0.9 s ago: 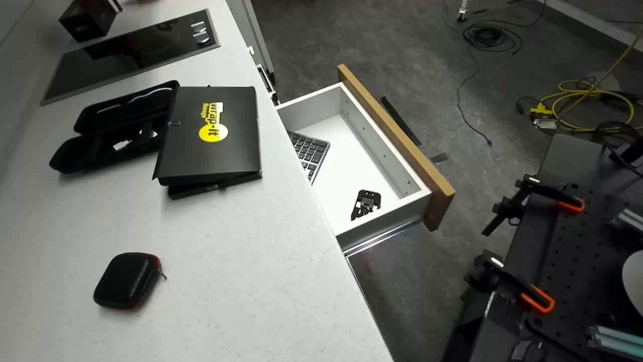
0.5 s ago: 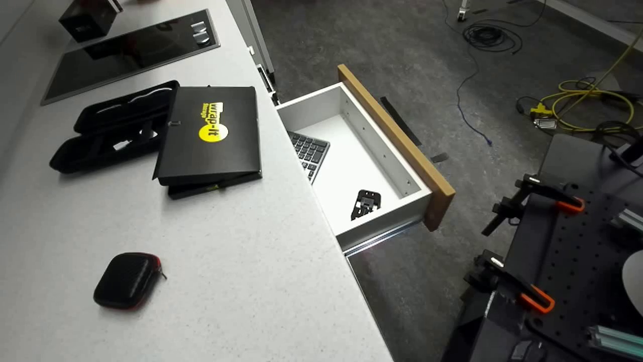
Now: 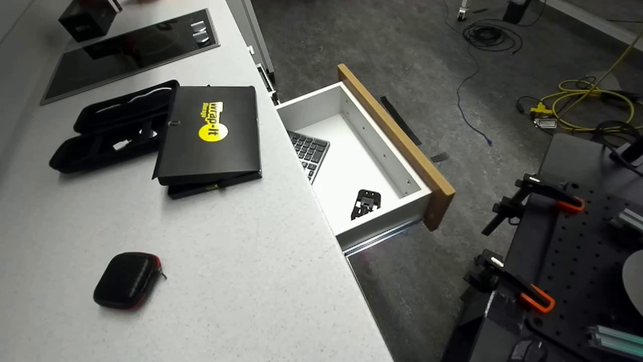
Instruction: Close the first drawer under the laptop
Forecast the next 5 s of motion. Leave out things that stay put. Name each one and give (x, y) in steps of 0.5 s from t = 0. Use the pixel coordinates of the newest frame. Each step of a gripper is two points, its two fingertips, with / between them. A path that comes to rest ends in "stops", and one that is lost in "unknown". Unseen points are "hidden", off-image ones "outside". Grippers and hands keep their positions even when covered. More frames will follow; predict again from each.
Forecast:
white drawer with wooden front: (359, 161) (359, 161) (359, 161) (359, 161) (346, 164) (321, 173) (308, 177) (303, 179) (300, 180) (300, 180) (295, 182)
black robot gripper: (510, 22)/(537, 3) (498, 45)/(525, 26) (472, 74)/(502, 55) (413, 105)/(446, 87) (371, 123)/(403, 108) (335, 136)/(365, 121) (317, 143)/(346, 129) (308, 148)/(338, 135) (311, 156)/(340, 144) (314, 156)/(343, 145) (307, 163)/(334, 154)

